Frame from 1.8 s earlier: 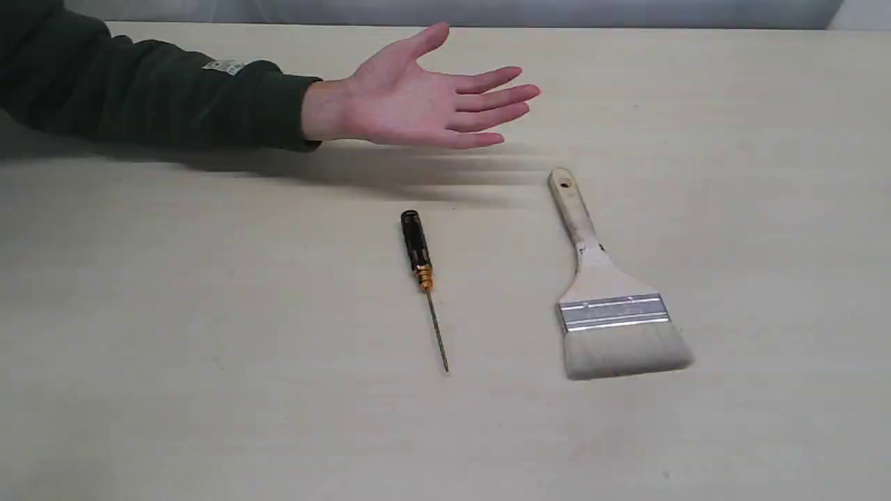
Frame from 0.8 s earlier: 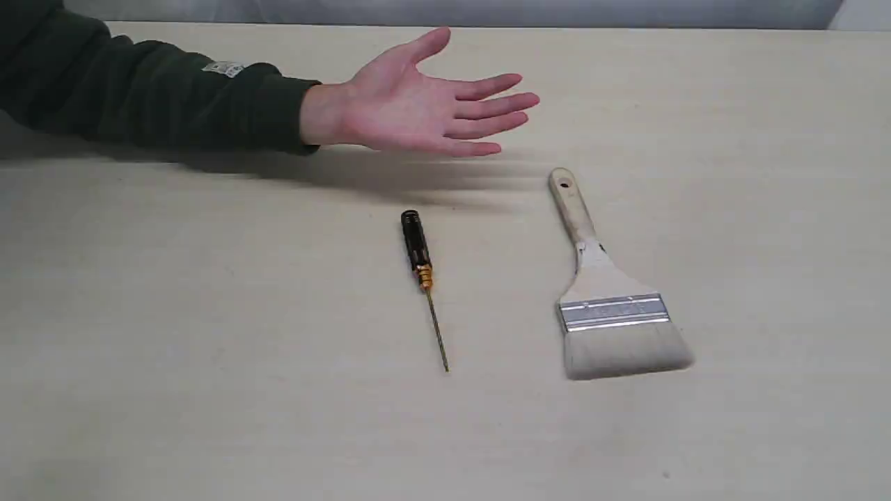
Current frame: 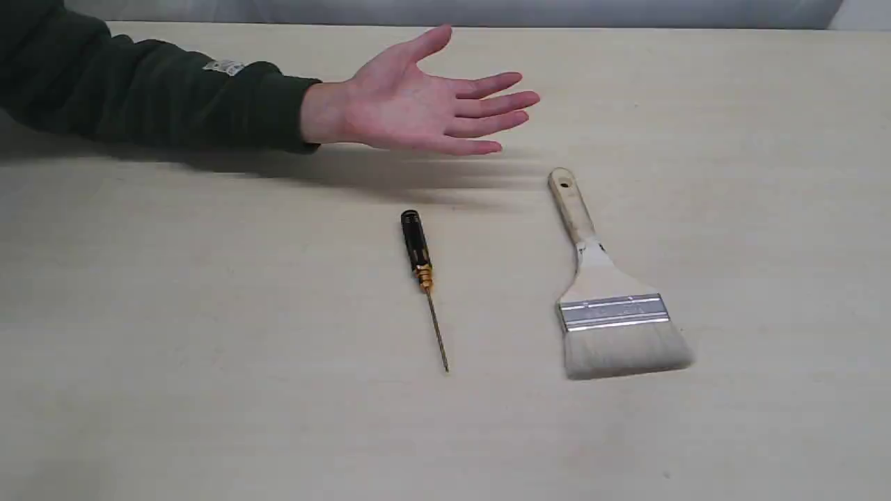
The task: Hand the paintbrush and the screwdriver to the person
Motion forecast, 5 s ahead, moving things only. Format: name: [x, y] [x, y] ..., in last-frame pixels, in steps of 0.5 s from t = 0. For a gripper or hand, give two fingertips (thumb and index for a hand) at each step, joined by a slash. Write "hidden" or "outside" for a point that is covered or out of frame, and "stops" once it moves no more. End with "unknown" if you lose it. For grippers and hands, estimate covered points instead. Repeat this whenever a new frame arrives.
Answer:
wide wooden paintbrush: [611, 298] [611, 298] [611, 298] [611, 298] [611, 298] [611, 298] [611, 298] [611, 298] [610, 299] [606, 284] [601, 243]
person's hand: [448, 29]/[521, 77] [447, 25]/[520, 70] [445, 15]/[519, 56] [442, 8]/[517, 43] [441, 2]/[515, 35] [444, 6]/[517, 41] [445, 7]/[517, 42] [443, 7]/[514, 40] [442, 11]/[513, 45] [444, 14]/[515, 51] [447, 18]/[516, 58]
robot's right gripper: outside [835, 61]/[841, 61] [678, 109]/[683, 109] [596, 151]/[634, 151] [586, 186]/[624, 185] [590, 211]/[631, 210] [562, 245]/[616, 243] [561, 251]/[618, 239] [558, 269]/[606, 260] [564, 268]/[602, 260] [575, 235]/[614, 226]

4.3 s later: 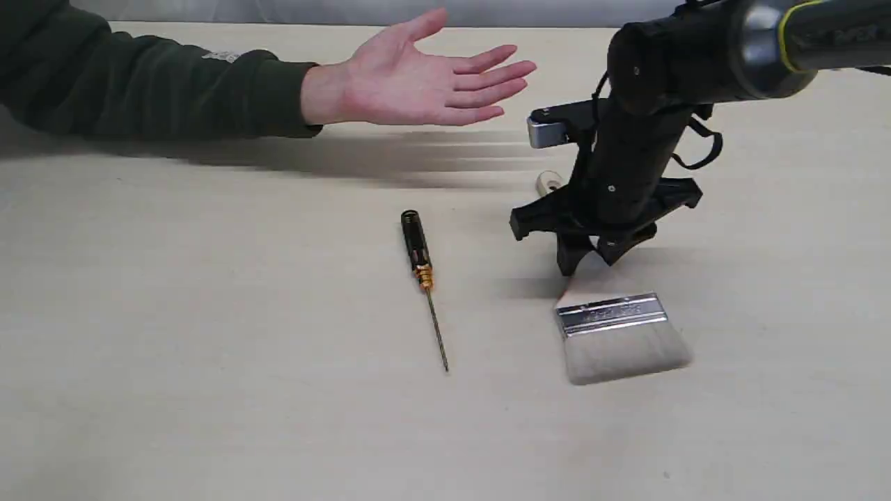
wide wooden paintbrush: [608, 301] [603, 260] [597, 219] [592, 178] [537, 93] [484, 78] [456, 91] [442, 92] [432, 93] hidden hidden
person's hand: [443, 13]/[515, 49] [445, 16]/[516, 55] [448, 20]/[517, 62] [451, 24]/[518, 68] [451, 24]/[518, 69] [447, 27]/[520, 71] [446, 27]/[510, 71] [449, 24]/[490, 70] [451, 21]/[473, 68] outside outside
robot's right gripper: [563, 268]/[601, 261] [566, 245]/[605, 237] [585, 208]/[626, 200] [572, 153]/[613, 147] [514, 17]/[556, 16] [436, 29]/[473, 28] [425, 50]/[458, 49] [429, 16]/[486, 13] [506, 32]/[552, 25] [523, 114]/[571, 110] [479, 191]/[525, 183]

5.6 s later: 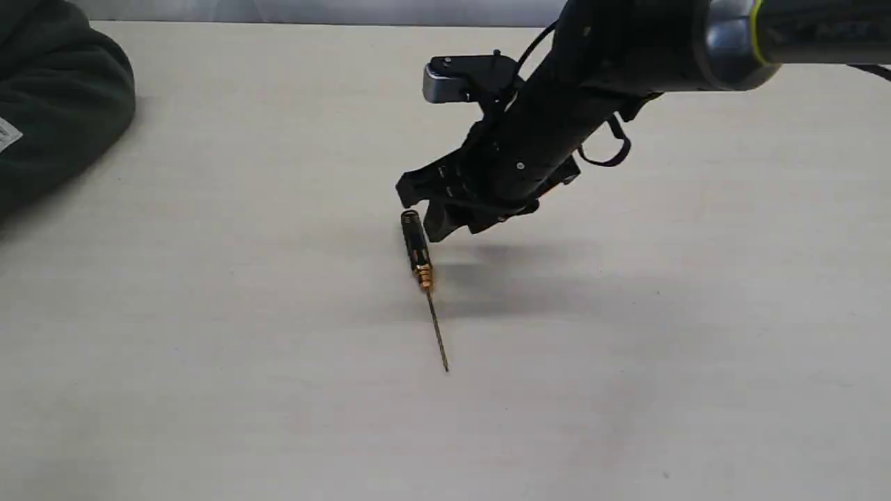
black and gold screwdriver: [422, 270] [422, 270] [427, 268] [429, 267] [439, 266] [457, 260] [454, 222] [440, 122] [432, 31] [441, 43] [452, 52]
person's hand: outside outside [425, 0]/[515, 4] [443, 0]/[522, 21] [462, 0]/[532, 26] [464, 6]/[535, 47] [464, 14]/[535, 55] [464, 22]/[536, 59] [464, 26]/[537, 62] [457, 26]/[535, 58] [452, 30]/[531, 55]
robot's right gripper: [424, 236]/[466, 228] [416, 252]/[458, 243] [407, 260]/[448, 248] [409, 264]/[450, 252] [420, 269]/[453, 257] [445, 269]/[463, 260] [435, 240]/[453, 232] [422, 127]/[443, 119] [409, 35]/[431, 28] [443, 48]/[464, 42] [461, 43]/[481, 39]

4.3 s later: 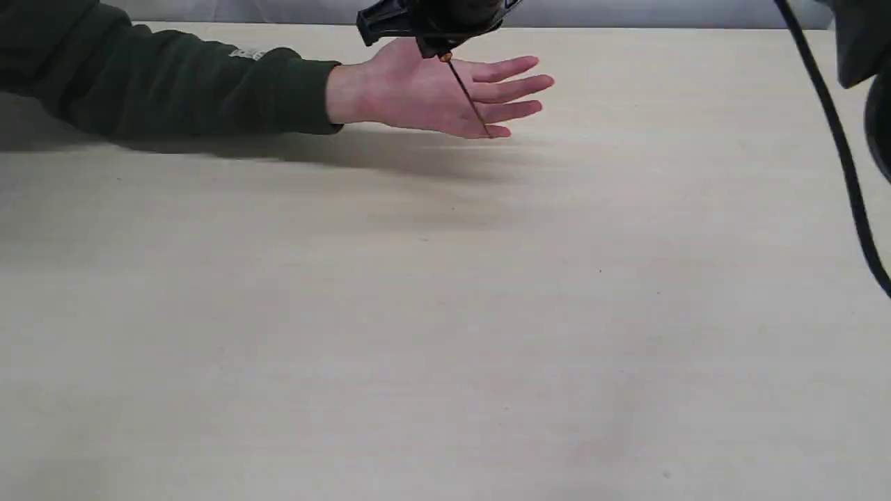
black and gold screwdriver: [437, 39] [448, 48] [458, 58] [466, 65] hidden hidden hidden hidden hidden hidden hidden
person's hand: [459, 25]/[536, 60] [454, 29]/[533, 56] [448, 32]/[529, 53] [436, 31]/[509, 44] [393, 14]/[422, 12] outside outside outside outside outside outside
robot's right gripper: [423, 48]/[444, 41] [469, 43]/[490, 38] [448, 51]/[488, 43] [447, 21]/[494, 13] [507, 12]/[536, 4] [616, 55]/[622, 54] [682, 165]/[689, 163] [749, 256]/[755, 253] [841, 256]/[846, 252] [839, 286]/[845, 281] [802, 321]/[807, 316]

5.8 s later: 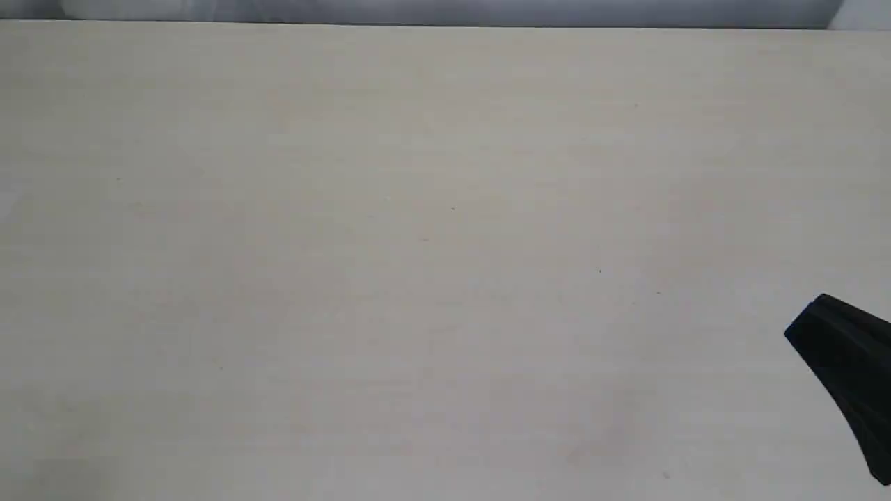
robot's right gripper: [797, 327]/[801, 322] [856, 285]/[863, 281] outside outside stops

